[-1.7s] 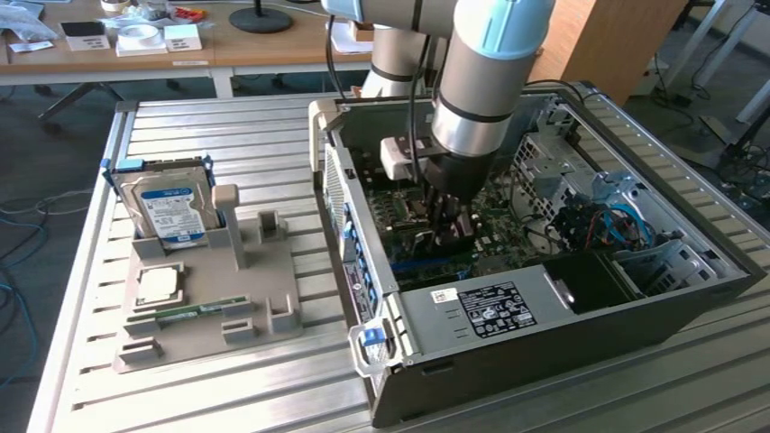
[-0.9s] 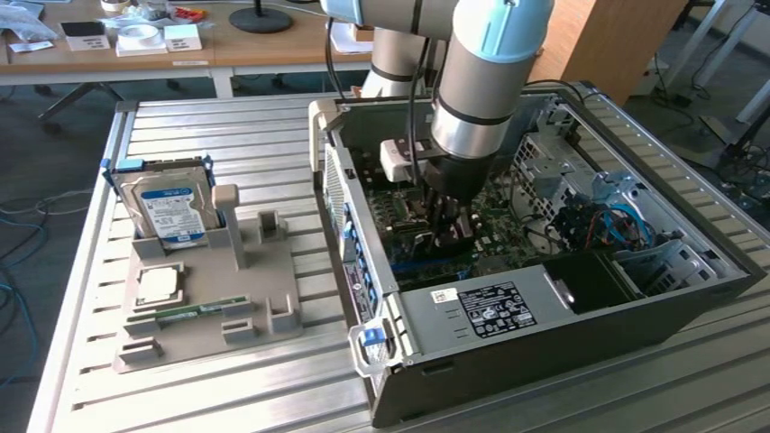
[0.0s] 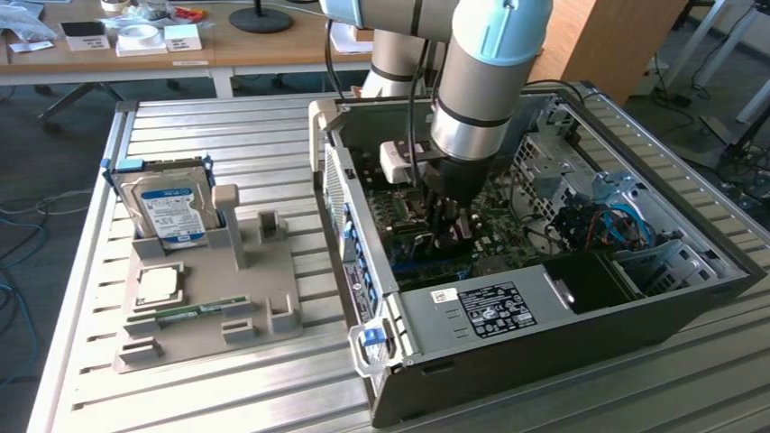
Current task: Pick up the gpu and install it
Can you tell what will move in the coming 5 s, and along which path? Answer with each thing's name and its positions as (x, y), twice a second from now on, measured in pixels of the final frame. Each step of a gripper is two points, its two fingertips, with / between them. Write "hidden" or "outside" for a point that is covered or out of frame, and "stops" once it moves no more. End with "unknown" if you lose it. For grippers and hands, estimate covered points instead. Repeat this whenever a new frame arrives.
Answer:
gripper: (432, 242)/(436, 252) (432, 242)/(436, 252) (431, 242)/(435, 252) (430, 243)/(434, 252) (430, 243)/(434, 253) (430, 243)/(434, 253) (429, 242)/(434, 253) (429, 239)/(436, 256) (430, 235)/(437, 252) (432, 224)/(440, 242) (435, 213)/(444, 231)

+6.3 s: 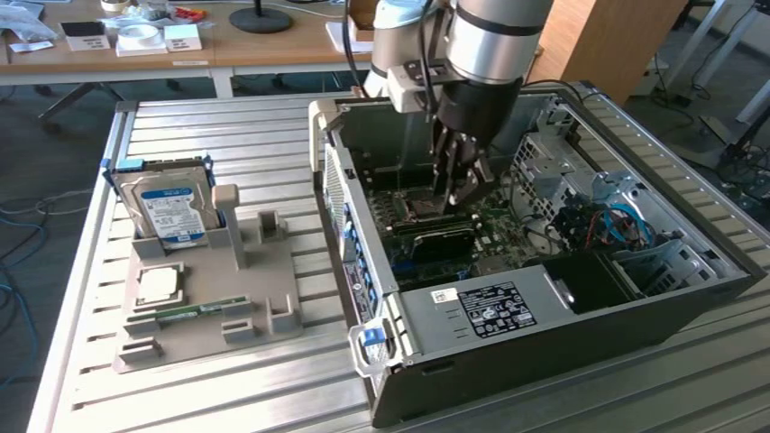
gripper: (440, 195)/(449, 212) (442, 191)/(451, 208) (442, 191)/(451, 208) (442, 191)/(451, 208) (442, 191)/(450, 208) (444, 197)/(447, 202) (446, 199)/(446, 200) (446, 199)/(446, 200) (442, 202)/(442, 202) (440, 207)/(440, 207) (439, 211)/(439, 211)

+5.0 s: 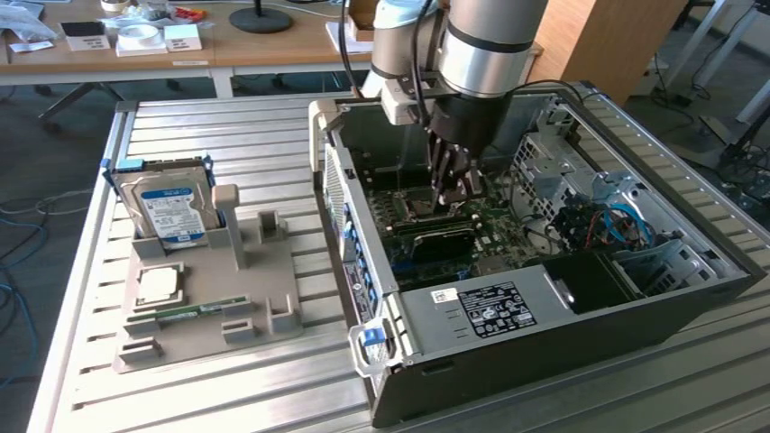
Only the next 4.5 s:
gripper: (439, 211)/(439, 211) (440, 212)/(440, 212) (439, 214)/(440, 214) (439, 215)/(439, 215) (438, 218)/(438, 219) (437, 222)/(437, 223) (436, 222)/(436, 222) (435, 225)/(435, 225) stops

